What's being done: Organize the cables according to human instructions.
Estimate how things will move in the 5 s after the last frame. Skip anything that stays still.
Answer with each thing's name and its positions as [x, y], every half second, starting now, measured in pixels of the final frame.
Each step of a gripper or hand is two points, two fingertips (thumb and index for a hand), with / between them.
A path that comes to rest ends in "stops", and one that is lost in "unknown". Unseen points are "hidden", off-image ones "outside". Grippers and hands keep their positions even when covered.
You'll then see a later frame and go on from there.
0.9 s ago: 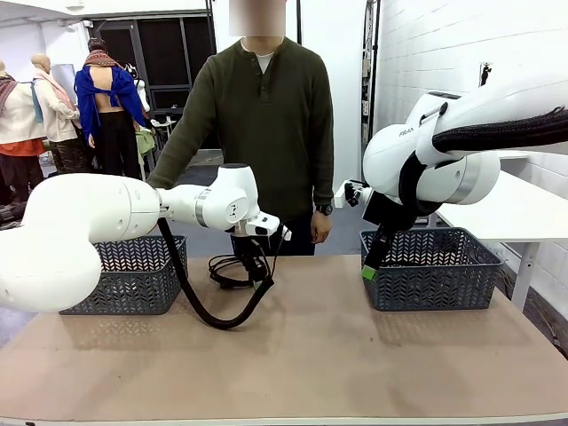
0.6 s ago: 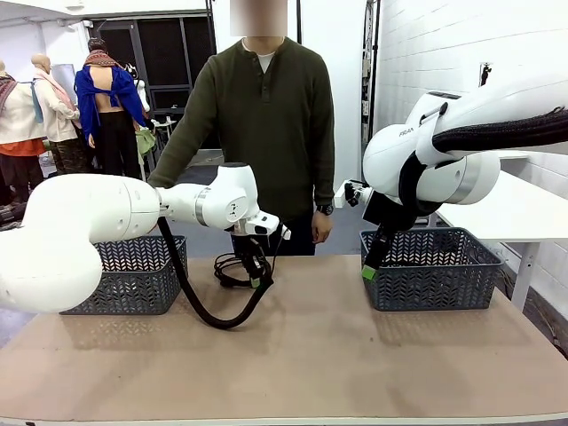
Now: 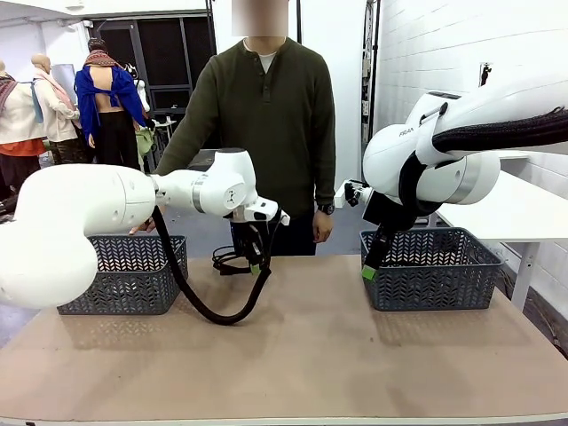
coiled black cable: [237, 260] [229, 221] [215, 213] [199, 213] [184, 213] [164, 218] [143, 225] [122, 232] [123, 240] [124, 252] [123, 282]
hand on the left: [149, 232]/[130, 234] [149, 231]/[130, 234] [169, 233]/[153, 236] [194, 235]/[183, 237] [219, 237]/[213, 239] [225, 239]/[221, 241] [227, 240]/[223, 242] stops
robot's left gripper: [256, 272]/[255, 270] [252, 233]/[251, 231] [216, 220]/[216, 217] [183, 227]/[183, 225] [184, 229]/[184, 226] [173, 228]/[174, 226] [131, 236]/[132, 233] [116, 249]/[117, 246] [119, 260]/[120, 257] [122, 264]/[123, 261] [125, 265]/[127, 259]

